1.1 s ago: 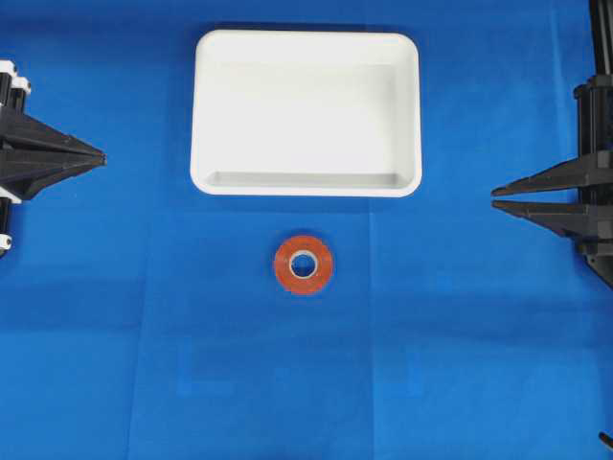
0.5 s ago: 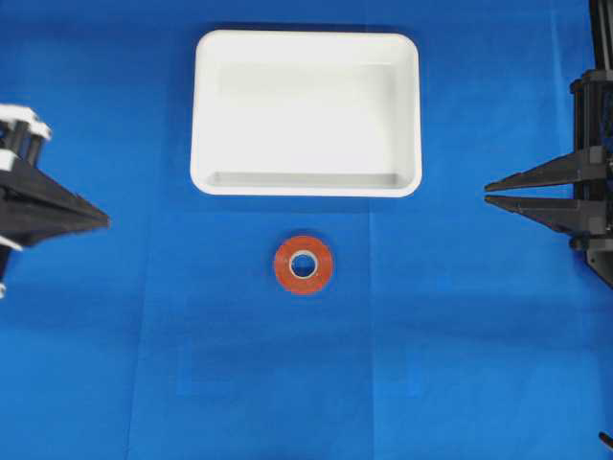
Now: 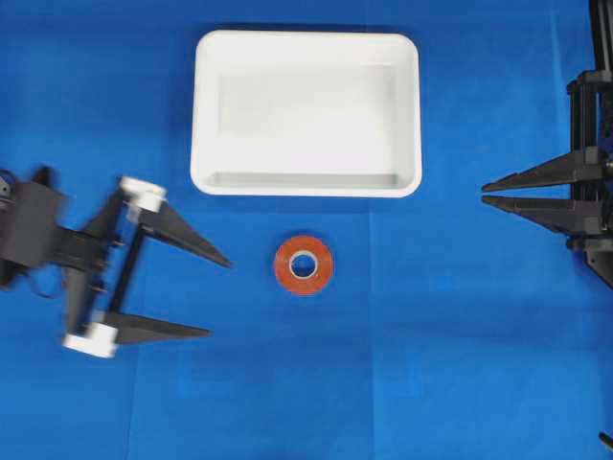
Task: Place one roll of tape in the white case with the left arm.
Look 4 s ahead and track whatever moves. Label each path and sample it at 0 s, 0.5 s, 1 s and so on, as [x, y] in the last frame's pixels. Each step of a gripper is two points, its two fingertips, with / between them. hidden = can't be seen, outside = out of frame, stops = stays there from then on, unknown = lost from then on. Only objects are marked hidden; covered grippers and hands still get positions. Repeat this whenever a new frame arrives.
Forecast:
orange tape roll: [304, 264] [304, 264] [304, 264] [304, 264] [299, 250] [295, 192] [298, 130] stops
robot's left gripper: [227, 257]/[199, 339] [303, 279]/[289, 347] [305, 269]/[297, 332] [302, 268]/[297, 315] [298, 282]/[295, 303] [307, 181]/[307, 203] [305, 134]/[307, 154] [302, 116]/[307, 163] [280, 129]/[282, 186]
robot's right gripper: [500, 177]/[500, 177] [495, 179]/[495, 179] [490, 182]/[490, 182] [483, 185]/[483, 185] stops

